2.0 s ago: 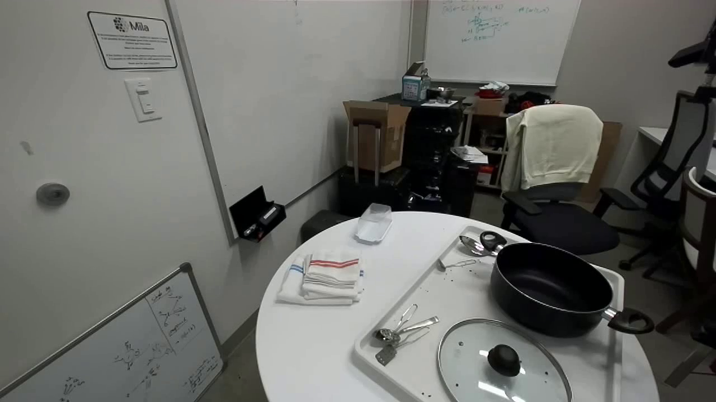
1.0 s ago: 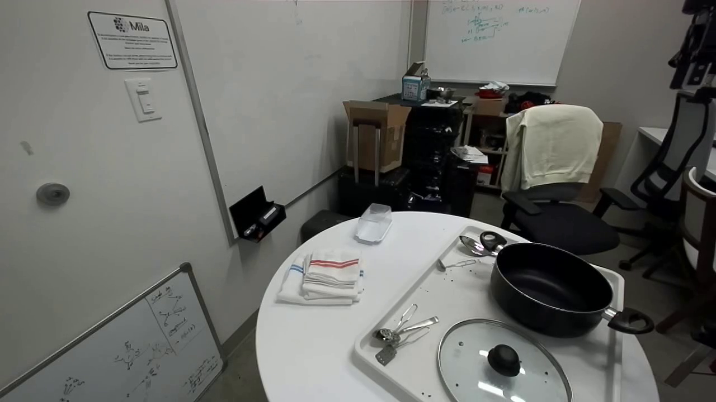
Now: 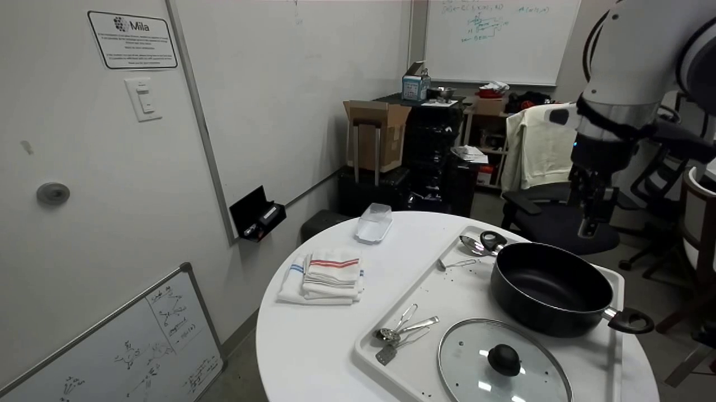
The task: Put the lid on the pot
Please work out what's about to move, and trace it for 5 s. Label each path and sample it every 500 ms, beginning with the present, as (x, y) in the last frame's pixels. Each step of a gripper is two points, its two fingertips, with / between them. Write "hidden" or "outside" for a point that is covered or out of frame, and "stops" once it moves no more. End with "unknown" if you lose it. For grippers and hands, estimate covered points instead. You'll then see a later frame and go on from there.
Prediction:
glass lid with black knob: (505, 369) (505, 369) (505, 369) (505, 369) (505, 369) (505, 369) (505, 369) (506, 366) (509, 361) (512, 356) (524, 347)
gripper: (571, 207)/(582, 234) (546, 263)/(560, 299) (533, 309)/(550, 351) (522, 330)/(540, 374) (509, 331)/(524, 375) (507, 340)/(520, 384) (503, 343)/(510, 373) (502, 347)/(507, 369) (501, 342)/(507, 364) (504, 327)/(513, 349) (515, 314)/(526, 336)

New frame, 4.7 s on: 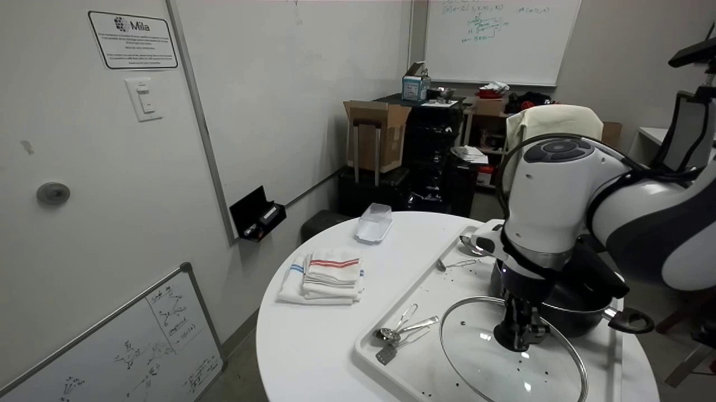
glass lid with black knob: (514, 354) (529, 343) (542, 322) (553, 296) (559, 284) (564, 273) (569, 263) (562, 268) (555, 273) stops
gripper: (508, 323)/(517, 345) (521, 310)/(532, 332) (535, 290)/(544, 311) (548, 269)/(554, 285) (559, 248)/(563, 262) (567, 239)/(569, 252) (569, 241)/(571, 254) (563, 247)/(564, 259) (555, 252)/(555, 264) stops

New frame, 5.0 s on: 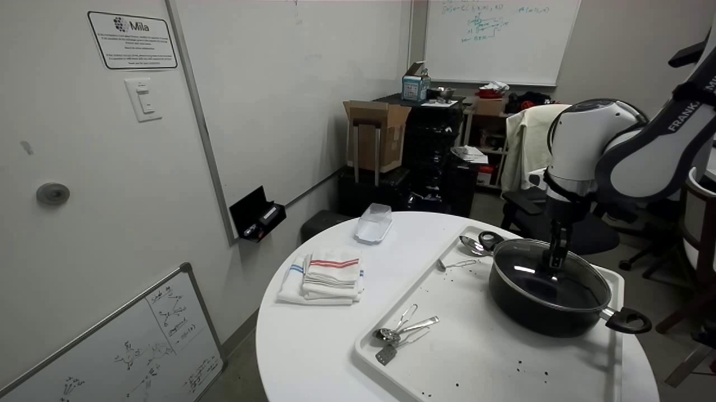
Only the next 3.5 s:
gripper: (553, 253)/(553, 265) (553, 254)/(554, 266) (558, 258)/(558, 269) (560, 258)/(560, 270) (559, 257)/(559, 269) (556, 253)/(556, 268) (555, 243)/(556, 266) (557, 233)/(558, 255)

